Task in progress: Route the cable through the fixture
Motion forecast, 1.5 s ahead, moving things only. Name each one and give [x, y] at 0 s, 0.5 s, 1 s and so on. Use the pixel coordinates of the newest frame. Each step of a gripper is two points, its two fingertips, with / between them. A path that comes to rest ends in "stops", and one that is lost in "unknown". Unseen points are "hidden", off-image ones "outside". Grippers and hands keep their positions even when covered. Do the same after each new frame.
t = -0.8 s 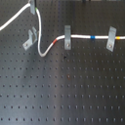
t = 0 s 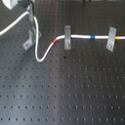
robot gripper: [32, 21]/[35, 20] [34, 27]/[36, 25] [34, 31]/[36, 29] [31, 29]/[33, 27]

